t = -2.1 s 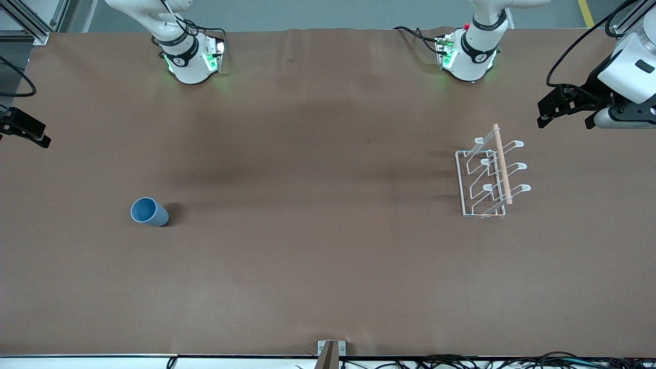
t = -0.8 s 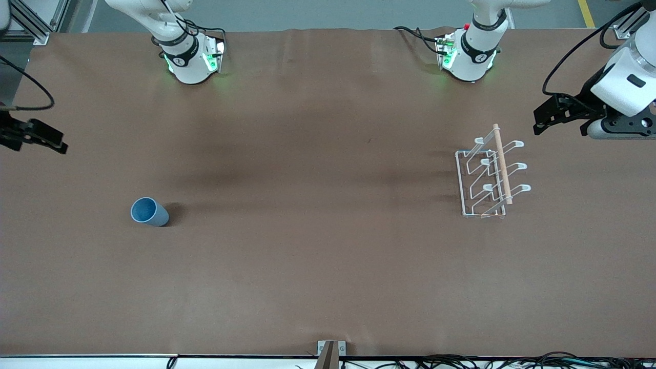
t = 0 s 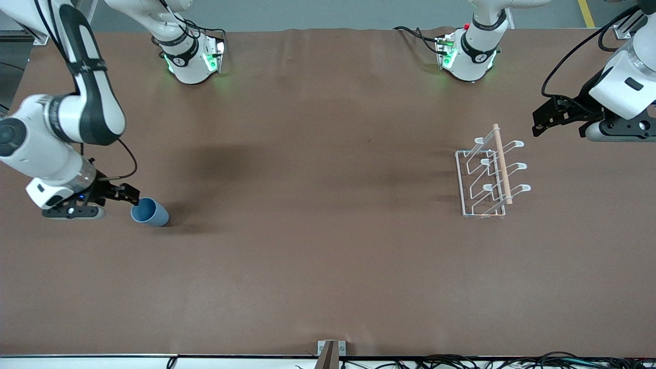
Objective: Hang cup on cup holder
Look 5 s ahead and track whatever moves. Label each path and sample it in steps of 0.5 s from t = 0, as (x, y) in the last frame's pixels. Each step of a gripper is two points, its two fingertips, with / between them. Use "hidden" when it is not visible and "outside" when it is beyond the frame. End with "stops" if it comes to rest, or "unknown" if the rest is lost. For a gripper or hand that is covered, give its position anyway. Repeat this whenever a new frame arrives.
blue cup: (150, 212) (150, 212) (150, 212) (150, 212) (150, 208) (167, 198) (216, 174) (260, 143) (294, 122) (326, 116) (329, 119)
robot's left gripper: (535, 133)/(578, 134) (535, 134)/(578, 134) (534, 134)/(577, 135) (533, 136)/(575, 136) (531, 136)/(573, 137) (532, 136)/(574, 138) (530, 131)/(573, 144) (497, 118)/(527, 148) (409, 93)/(425, 130) (351, 86)/(361, 123) (335, 94)/(344, 130)
robot's right gripper: (104, 203)/(135, 203) (119, 209)/(148, 209) (121, 211)/(150, 211) (132, 212)/(149, 211) (140, 211)/(141, 211) (148, 200)/(150, 200) (212, 176)/(213, 176) (254, 139)/(254, 138) (290, 119)/(291, 119) (322, 118)/(323, 117) (324, 120)/(325, 120)

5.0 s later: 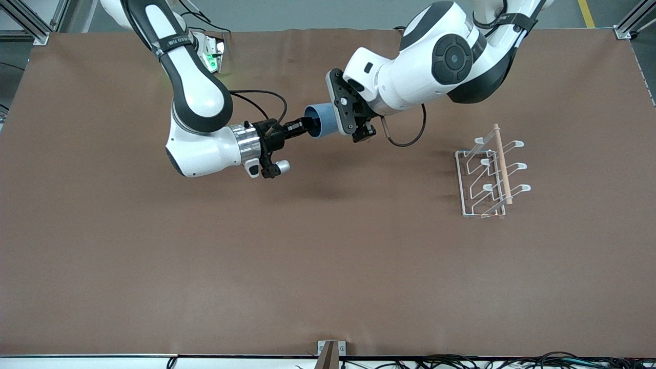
blue cup: (329, 119) (329, 119) (329, 120) (329, 120) (345, 129) (410, 144) (464, 153) (488, 168) (498, 181) (499, 182) (492, 185)
robot's left gripper: (335, 95)/(344, 130) (323, 98)/(331, 133) (320, 107)/(328, 136) (321, 109)/(329, 136) (339, 122)/(346, 148) (401, 137)/(409, 162) (462, 145)/(464, 172) (493, 160)/(492, 186) (507, 174)/(505, 199) (506, 173)/(506, 197) (504, 168)/(507, 196)
robot's right gripper: (324, 120)/(325, 120) (324, 120)/(325, 120) (324, 122)/(325, 121) (324, 122)/(325, 122) (308, 130)/(320, 124) (220, 156)/(243, 155) (119, 175)/(150, 180) (44, 153)/(80, 159) (4, 131)/(44, 138) outside/(33, 135) outside/(37, 134)

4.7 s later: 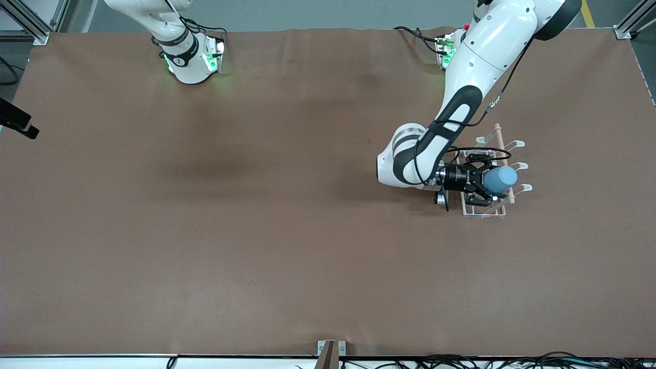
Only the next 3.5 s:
blue cup: (498, 179) (487, 191) hidden (480, 195) stops
robot's left gripper: (506, 171)/(507, 195) (505, 171)/(509, 201) (508, 181)/(529, 205) (512, 183)/(551, 195) (535, 170)/(579, 174) (544, 133)/(589, 133) (557, 135)/(602, 135) (557, 133)/(601, 132)

